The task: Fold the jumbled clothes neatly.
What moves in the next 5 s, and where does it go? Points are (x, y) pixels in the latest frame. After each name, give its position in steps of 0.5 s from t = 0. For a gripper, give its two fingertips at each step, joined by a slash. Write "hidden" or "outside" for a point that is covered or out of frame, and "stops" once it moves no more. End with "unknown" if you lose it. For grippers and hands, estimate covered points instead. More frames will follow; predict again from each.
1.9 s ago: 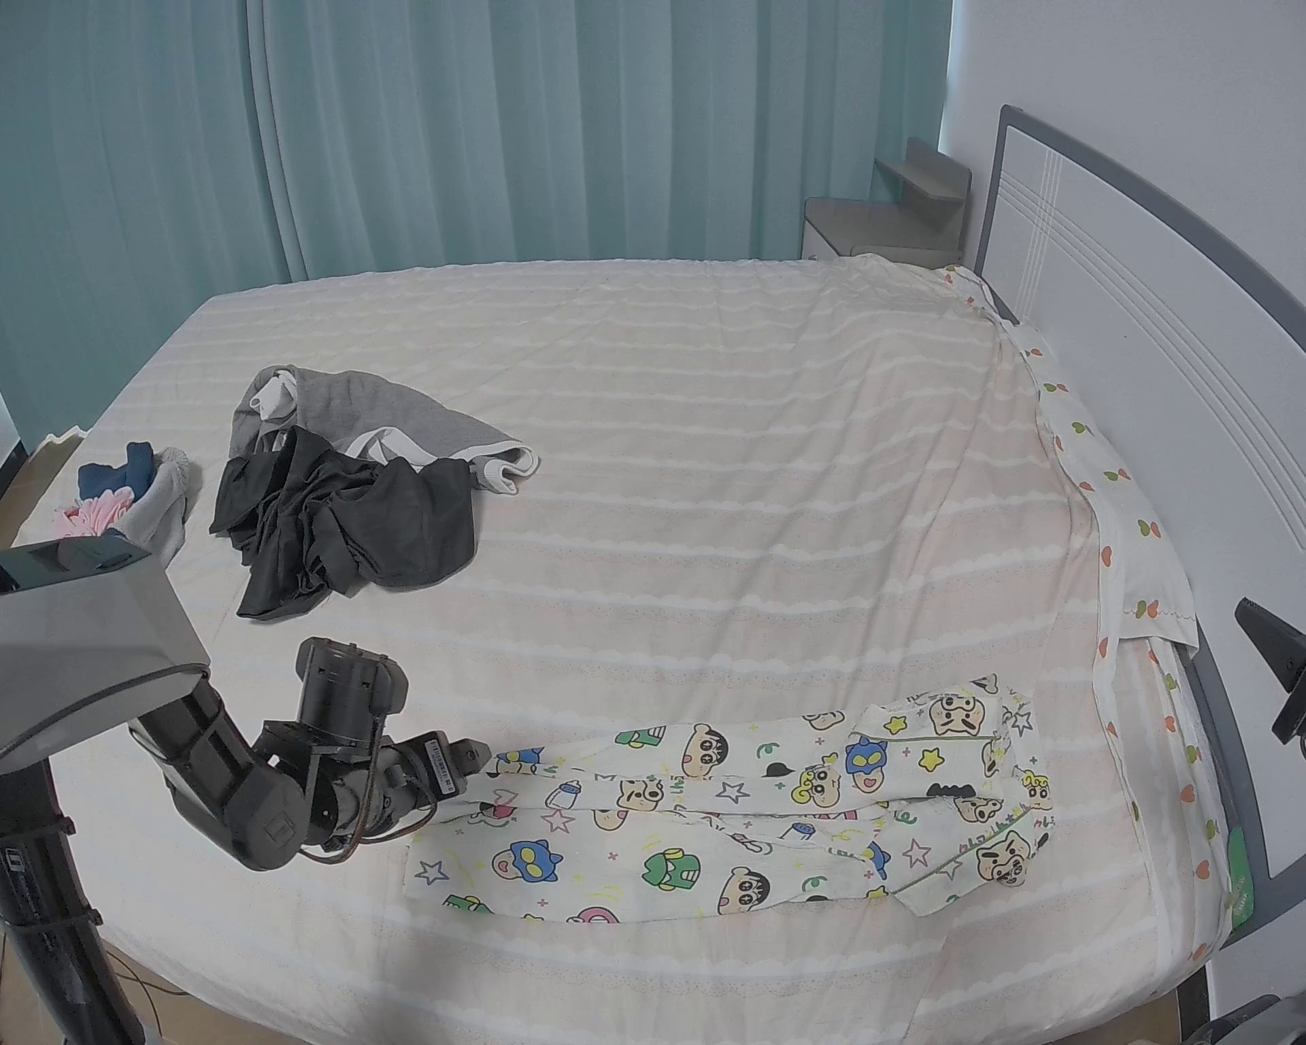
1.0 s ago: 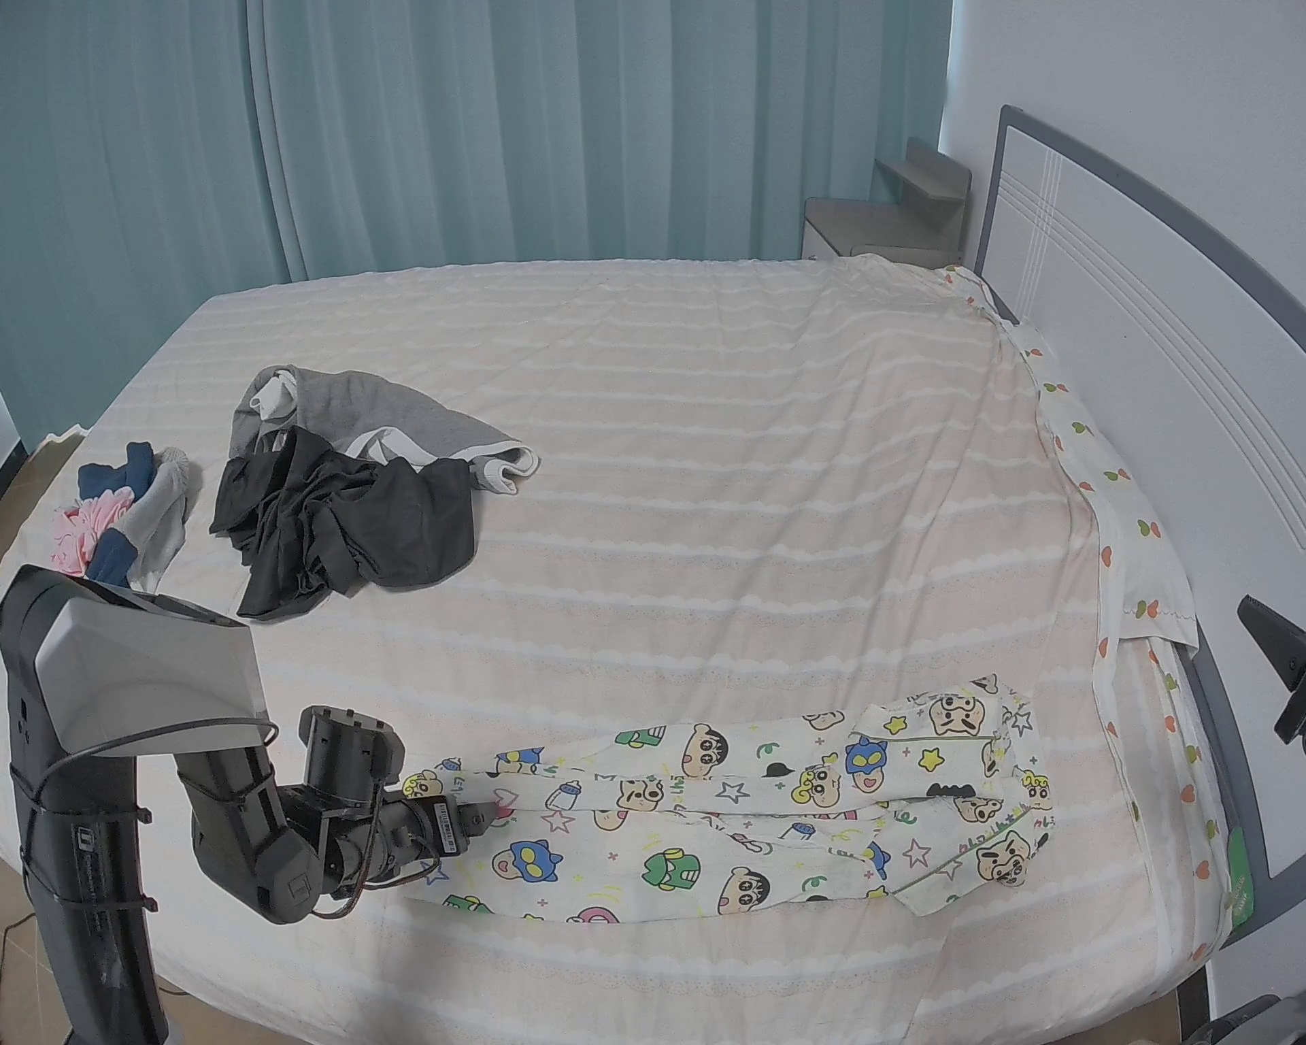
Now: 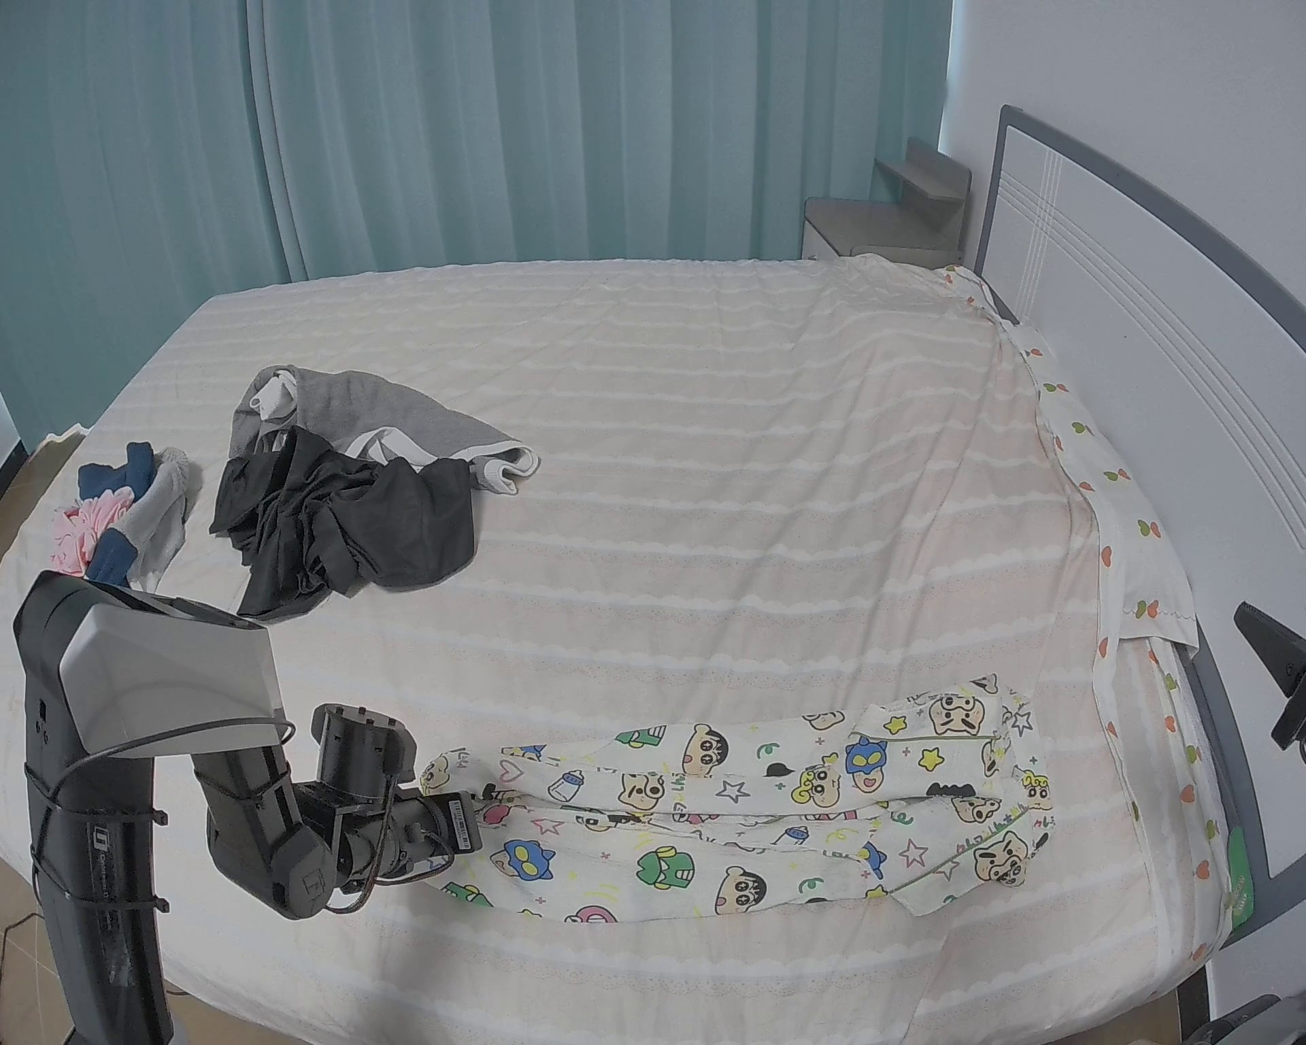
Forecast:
white cartoon-print shirt: (743, 814) (736, 811) (727, 808) (720, 808) (720, 810) (720, 810) (719, 810) (717, 810) (702, 810) (659, 812) (571, 815)
robot's left gripper: (461, 808)/(465, 808) (445, 812)/(450, 811) (409, 814)/(414, 813) (406, 804)/(411, 803) (365, 812)/(447, 802) (358, 804)/(438, 801) (391, 800)/(439, 798) (410, 806)/(414, 806) (376, 795)/(380, 794) (327, 781)/(330, 780) (237, 768)/(239, 766)

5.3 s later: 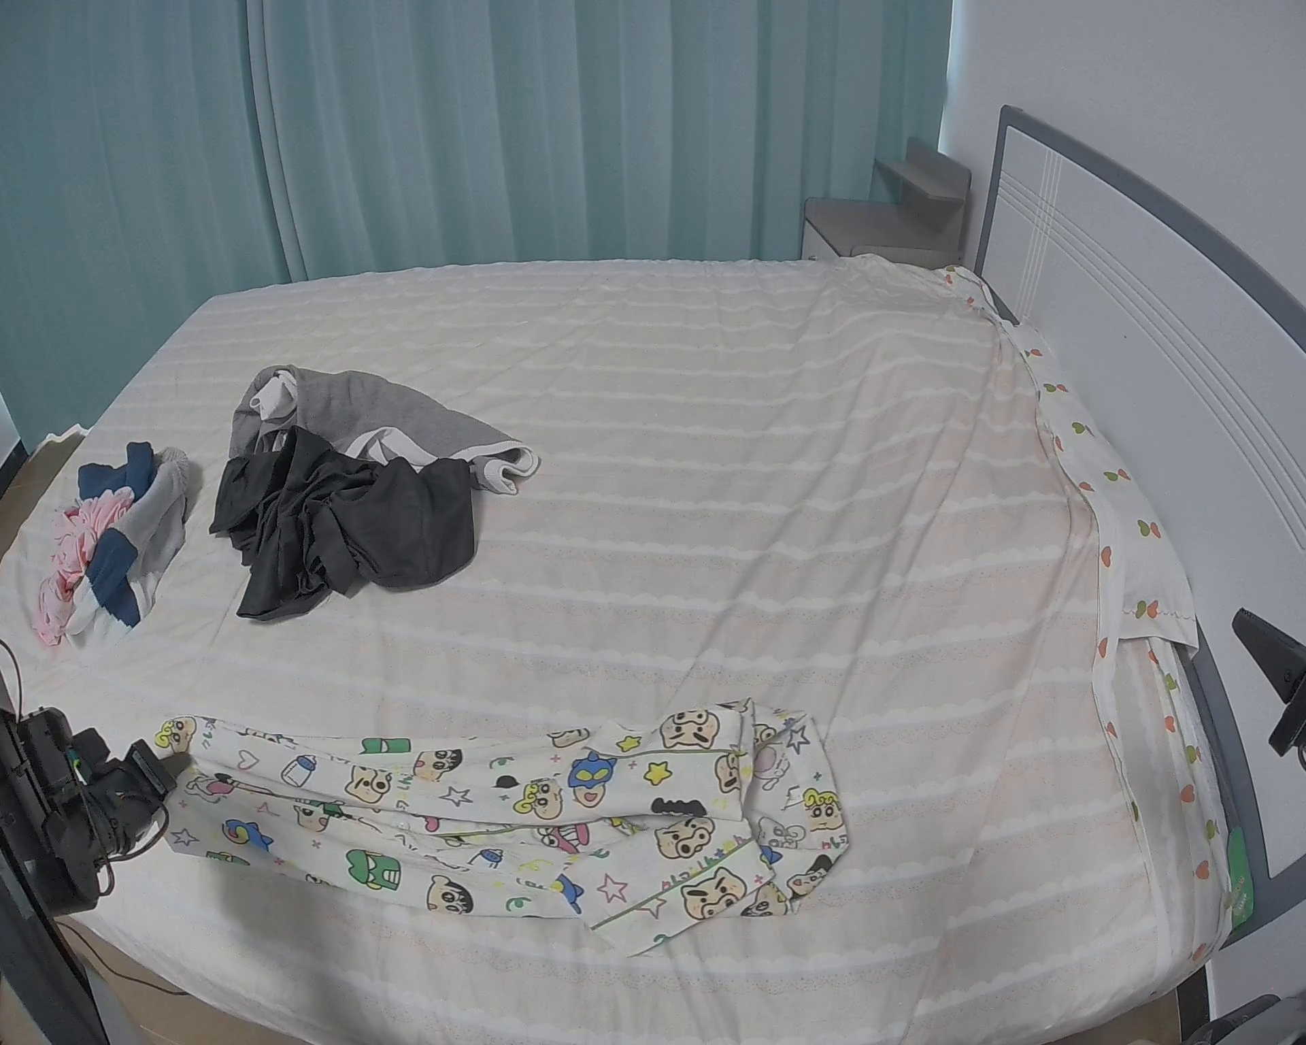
white cartoon-print shirt: (518, 816) (441, 814) (453, 808) (508, 801) (563, 793) (580, 801) (588, 812) stops
robot's left gripper: (180, 761)/(182, 758) (116, 738)/(117, 735) (164, 693)/(166, 690) (333, 689)/(337, 687) (527, 657)/(532, 656) (629, 672)/(634, 670) (594, 679)/(680, 639) (511, 627)/(604, 566) (391, 764)/(463, 696) (394, 841)/(445, 770) (409, 857)/(452, 789)
robot's right gripper: (1241, 606)/(1243, 606) (1242, 606)/(1244, 605) (1244, 604)/(1245, 604) (1242, 605)/(1244, 604) (1243, 605)/(1244, 604) (1243, 604)/(1245, 604) (1242, 605)/(1244, 605) (1240, 608)/(1242, 608) (1113, 765)/(1115, 763) (926, 776)/(929, 774) (757, 777)/(769, 768)

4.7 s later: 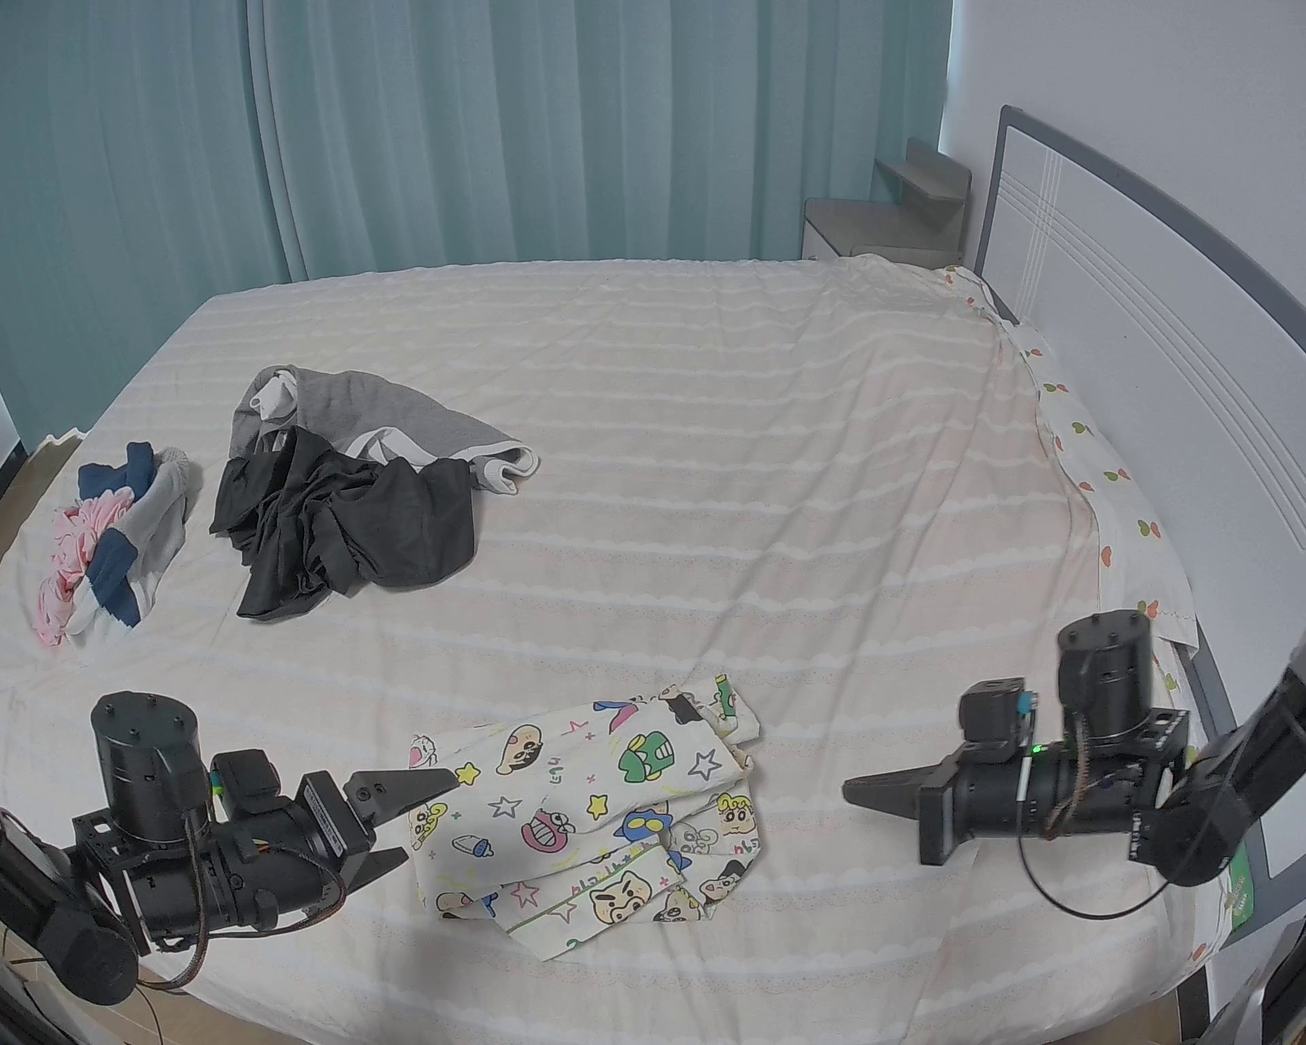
robot's left gripper: (401, 850)/(446, 780) (410, 865)/(454, 798) (411, 874)/(454, 808) stops
robot's right gripper: (846, 777)/(848, 775) (710, 795)/(772, 750) (675, 780)/(748, 725) (663, 785)/(724, 734) (704, 787)/(707, 784) (744, 847)/(747, 843) (767, 893)/(770, 890) (758, 927)/(808, 865) (744, 782)/(815, 721) (666, 706)/(745, 682) (664, 719)/(742, 696)

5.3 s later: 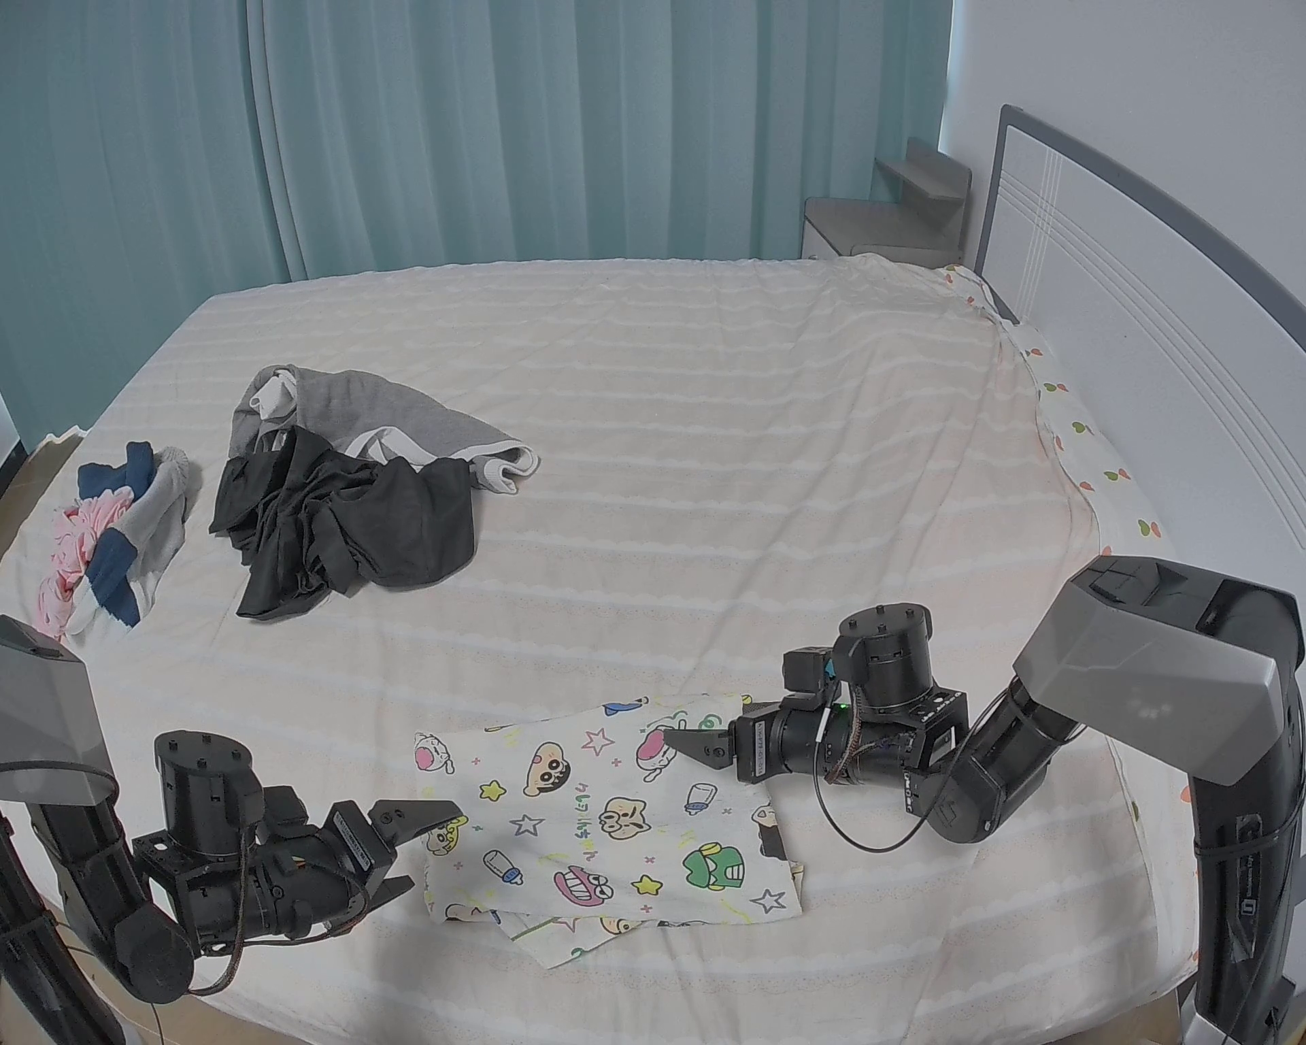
robot's left gripper: (408, 877)/(452, 810) (408, 877)/(452, 810) (408, 877)/(452, 810) (408, 878)/(452, 811) (408, 877)/(451, 810) (408, 877)/(451, 810) (373, 827)/(414, 757) (388, 826)/(449, 776) (417, 826)/(484, 787) (435, 818)/(501, 779) (386, 827)/(451, 792)
robot's right gripper: (666, 722)/(743, 700) (675, 730)/(752, 708) (666, 731)/(735, 710) (716, 692)/(719, 691) (727, 646)/(731, 645) (744, 636)/(748, 635) (764, 680)/(795, 675) (750, 755)/(822, 736) (717, 774)/(790, 752) (702, 765)/(773, 745) (702, 766)/(774, 747)

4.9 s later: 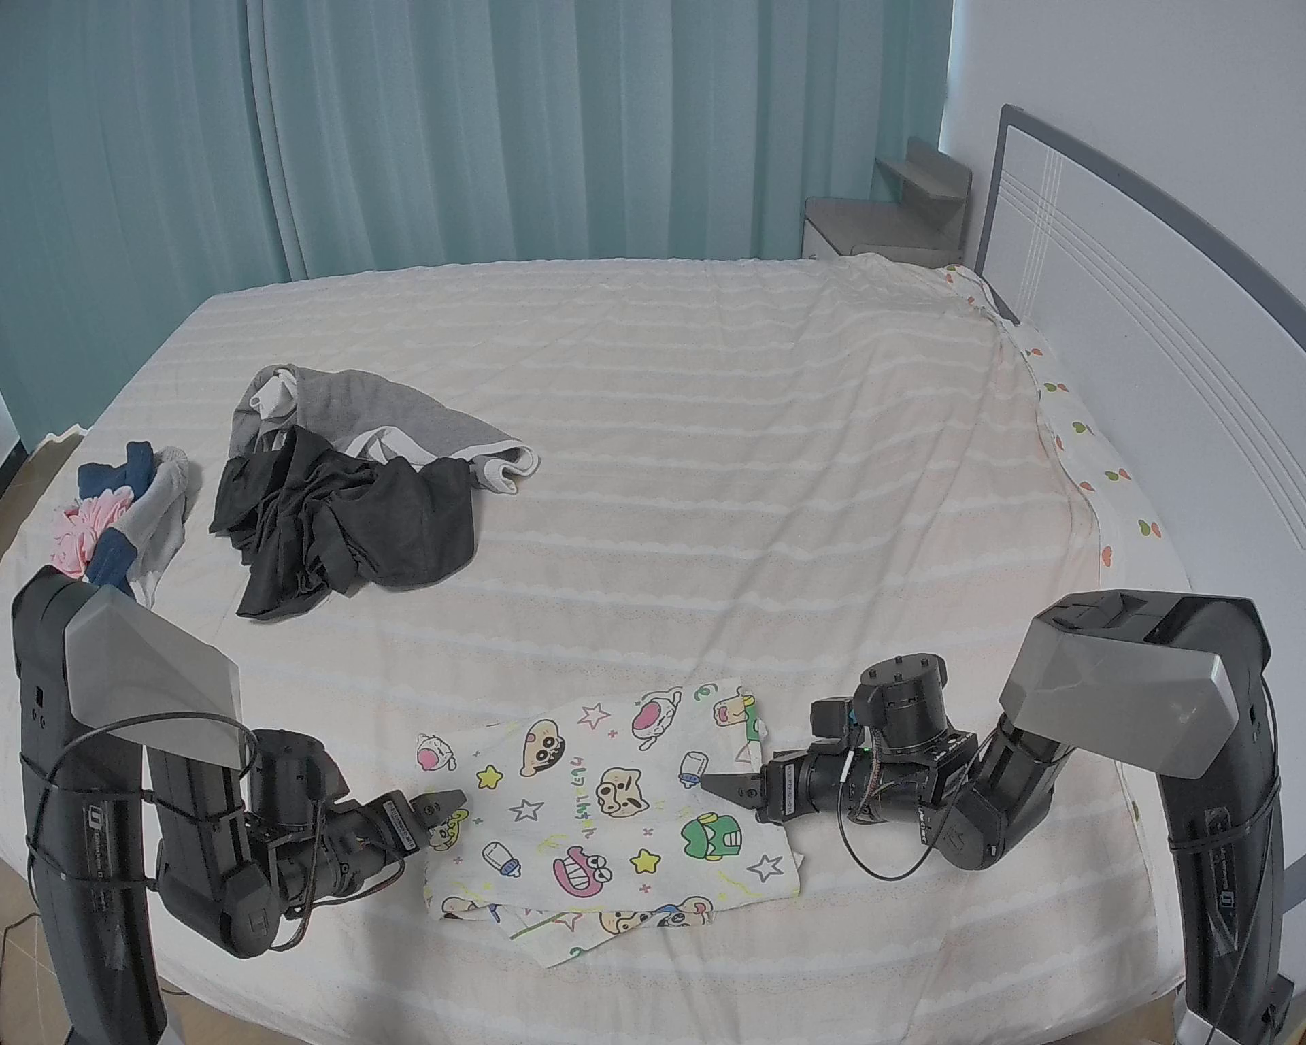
white cartoon-print shirt: (606, 816) (606, 816) (606, 816) (608, 818) (608, 823) (596, 818) (582, 812) (575, 812) stops
robot's left gripper: (390, 828)/(456, 793) (398, 828)/(464, 795) (430, 819)/(493, 780) (462, 825)/(527, 787) (490, 811)/(499, 806) (485, 797)/(494, 792) (458, 783)/(466, 777) (451, 777)/(460, 771) stops
robot's right gripper: (702, 767)/(774, 748) (703, 760)/(774, 742) (698, 758)/(769, 741) (683, 762)/(754, 743) (704, 768)/(709, 766) (698, 765)/(702, 764) (672, 751)/(677, 749) (671, 756)/(676, 754) (673, 764)/(678, 762) stops

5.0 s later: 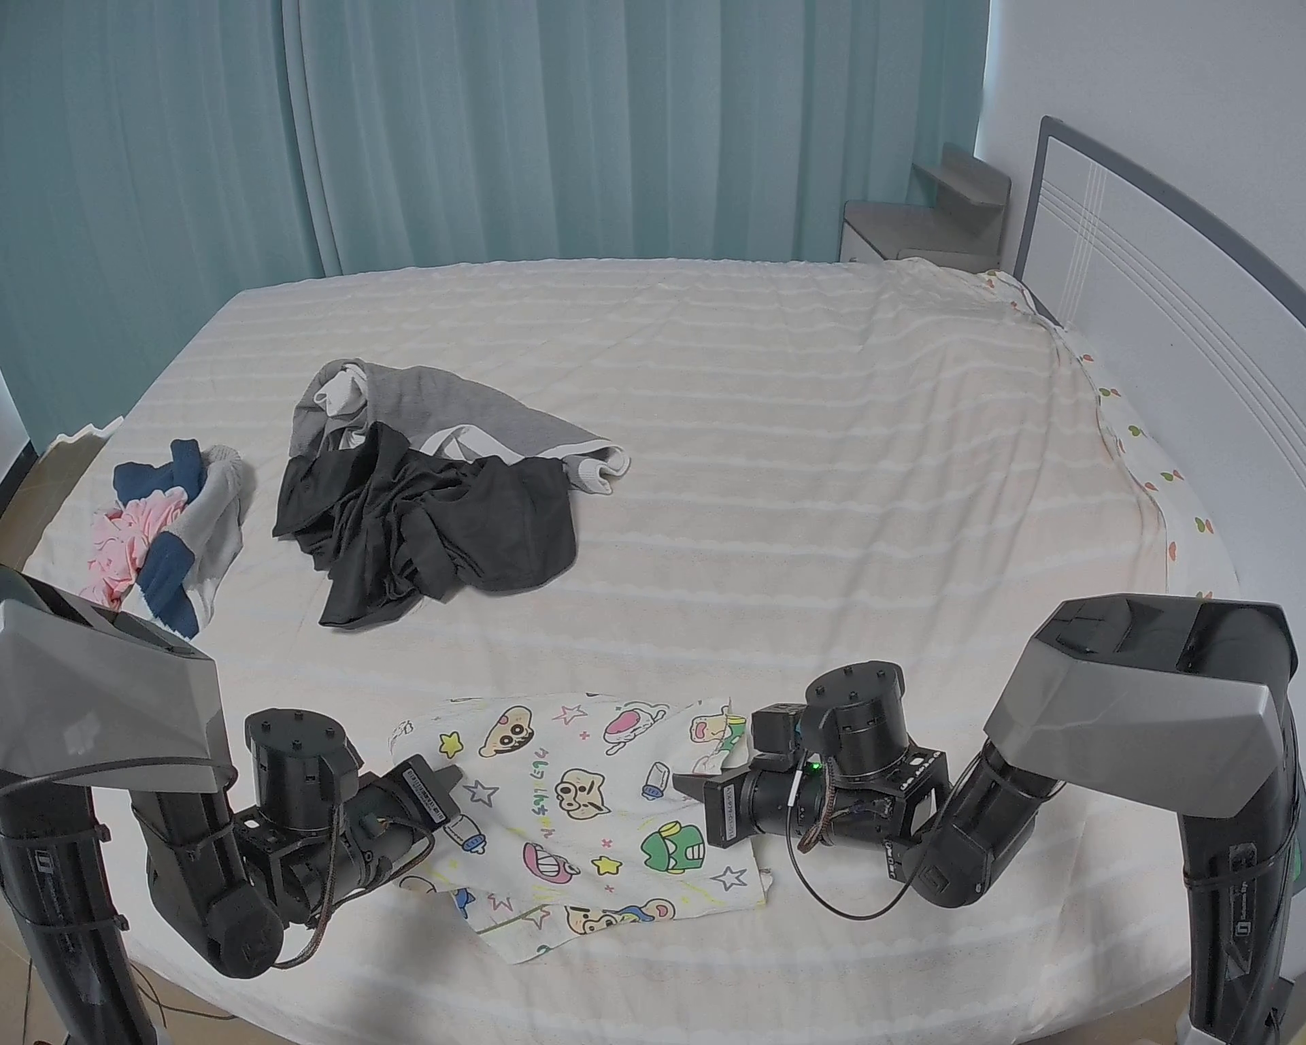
robot's left gripper: (443, 775)/(452, 769) (436, 775)/(445, 769) (436, 777)/(445, 771) (440, 787)/(449, 781) (423, 806)/(468, 777) (387, 808)/(459, 766) (312, 755)/(375, 703) (251, 741)/(313, 708) (98, 830)/(159, 825) (9, 865)/(59, 851) (10, 858)/(97, 886)
robot's right gripper: (674, 768)/(679, 766) (672, 767)/(677, 766) (671, 771)/(675, 769) (666, 780)/(671, 778) (652, 796)/(679, 785) (666, 783)/(751, 754) (814, 693)/(906, 677) (1054, 642)/(1136, 639) (1261, 705)/outside (1230, 868)/(1299, 817) (1204, 903)/(1283, 836)

